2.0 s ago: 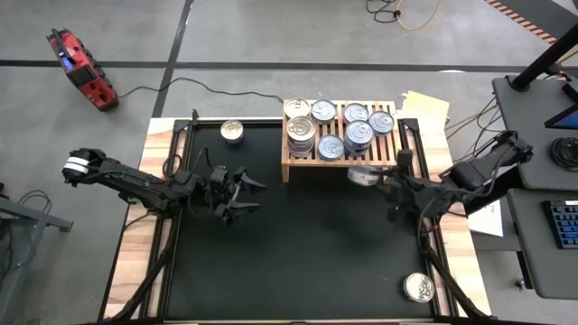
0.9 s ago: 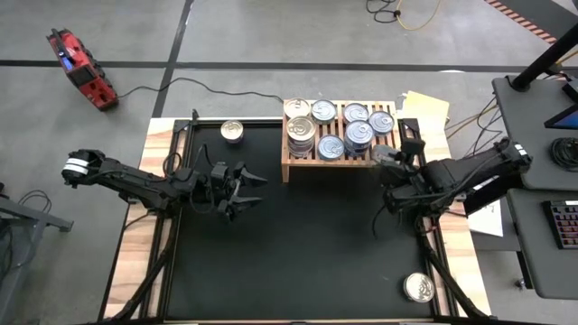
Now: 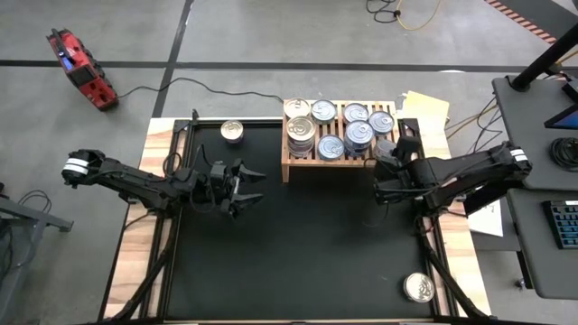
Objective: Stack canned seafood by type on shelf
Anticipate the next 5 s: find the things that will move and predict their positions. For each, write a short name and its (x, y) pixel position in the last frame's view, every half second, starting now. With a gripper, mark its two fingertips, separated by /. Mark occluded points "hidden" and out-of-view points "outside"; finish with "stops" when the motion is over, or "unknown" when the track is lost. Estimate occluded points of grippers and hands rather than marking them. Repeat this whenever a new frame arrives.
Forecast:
left gripper: (266, 176)/(265, 195) (267, 176)/(265, 195) (268, 177)/(266, 197) (268, 178)/(268, 199) (269, 178)/(268, 199) (269, 178)/(268, 199) (270, 179)/(268, 200) (270, 177)/(268, 198) (269, 172)/(268, 192) (269, 167)/(268, 186) (261, 164)/(261, 184)
right gripper: (393, 150)/(380, 158) (393, 152)/(380, 160) (393, 150)/(379, 160) (393, 149)/(378, 160) (392, 146)/(377, 157) (391, 142)/(376, 155) (389, 142)/(374, 155) (380, 144)/(367, 157) (361, 149)/(352, 158) (343, 153)/(337, 158) (334, 156)/(330, 158)

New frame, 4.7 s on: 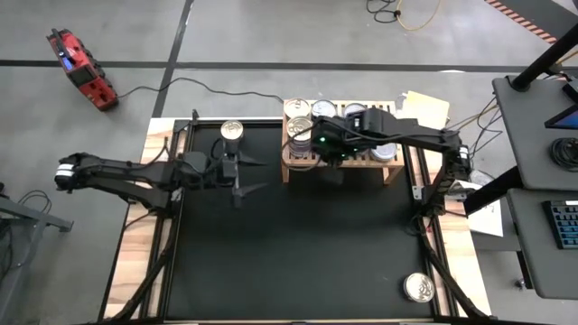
gold-lidded can with pink label: (418, 288) (418, 288) (418, 288) (418, 288) (418, 288) (418, 288) (418, 288) (418, 288) (418, 288) (416, 287) (408, 281)
left gripper: (268, 164)/(268, 184) (257, 163)/(257, 184) (250, 163)/(250, 184) (251, 164)/(251, 184) (251, 164)/(252, 185) (244, 155)/(249, 172) (238, 146)/(246, 159) (235, 140)/(245, 152) (237, 139)/(248, 151) (240, 140)/(251, 151) (243, 145)/(254, 153)
right gripper: (335, 155)/(331, 158) (334, 156)/(330, 158) (333, 155)/(329, 157) (333, 152)/(329, 154) (332, 149)/(329, 151) (334, 153)/(330, 155) (335, 158)/(331, 160) (351, 181)/(344, 184) (388, 231)/(376, 238) (417, 271)/(401, 281) (413, 270)/(395, 279)

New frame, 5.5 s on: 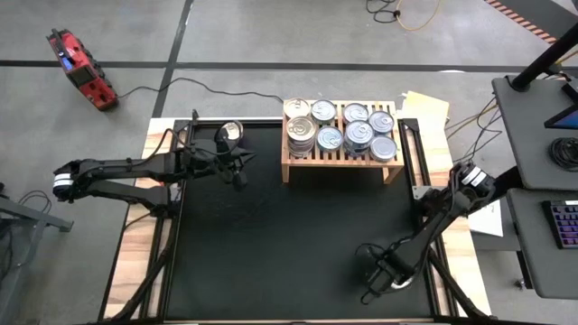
gold-lidded can with pink label: (400, 275) (348, 227) (347, 225) (346, 226) (313, 244) stops
left gripper: (246, 150)/(256, 154) (252, 155)/(256, 158) (263, 183)/(263, 186) (262, 203)/(261, 206) (267, 212)/(266, 215) (277, 226)/(276, 229) (286, 241)/(285, 244) (292, 253)/(292, 255) (297, 244)/(296, 246) (301, 245)/(300, 248) (303, 246)/(302, 248)
right gripper: (408, 269)/(390, 278) (357, 222)/(337, 232) (351, 216)/(334, 231) (348, 216)/(336, 234) (315, 234)/(320, 253) (320, 235)/(323, 252) (325, 239)/(326, 252) (330, 246)/(329, 253) (327, 245)/(326, 250) stops

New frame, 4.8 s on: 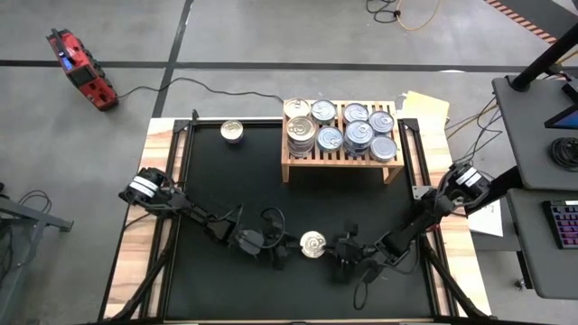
gold-lidded can with pink label: (312, 245) (312, 245) (313, 245) (320, 250) (322, 255) (322, 254) (321, 253) (322, 256) (323, 255) stops
left gripper: (303, 246)/(302, 248) (303, 246)/(302, 248) (303, 246)/(302, 248) (306, 247)/(304, 255) (321, 246)/(319, 263) (322, 246)/(321, 260) (322, 246)/(321, 260) (323, 248)/(319, 264) (322, 247)/(320, 262) (320, 246)/(322, 261) (319, 243)/(322, 259)
right gripper: (323, 246)/(323, 249) (323, 246)/(323, 249) (323, 246)/(323, 249) (324, 249)/(324, 253) (327, 252)/(327, 255) (327, 252)/(327, 255) (330, 247)/(330, 251) (329, 256)/(329, 260) stops

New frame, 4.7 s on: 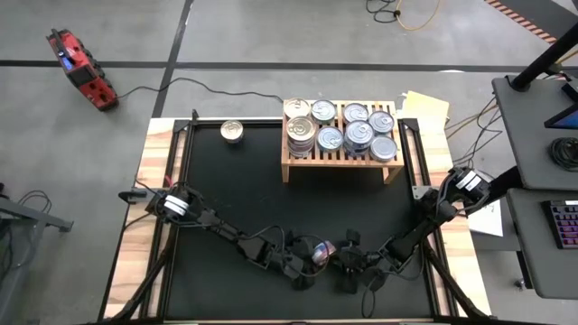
gold-lidded can with pink label: (323, 253) (322, 249) (322, 245) (305, 229) (286, 186) (267, 143) (248, 99) (257, 94) (267, 88) (277, 86) (280, 93)
left gripper: (320, 246)/(322, 261) (318, 242)/(322, 257) (317, 238)/(322, 253) (301, 224)/(306, 237) (282, 181)/(287, 194) (263, 138)/(269, 152) (245, 95)/(250, 109) (254, 90)/(259, 101) (264, 86)/(269, 94) (273, 83)/(278, 90) (276, 90)/(281, 97)
right gripper: (328, 257)/(328, 261) (329, 259)/(329, 263) (330, 262)/(330, 264) (335, 263)/(335, 265) (330, 240)/(330, 243) (325, 217)/(325, 221) (320, 194)/(321, 199) (325, 168)/(326, 172) (330, 142)/(331, 146) (335, 124)/(335, 128) (330, 125)/(329, 128)

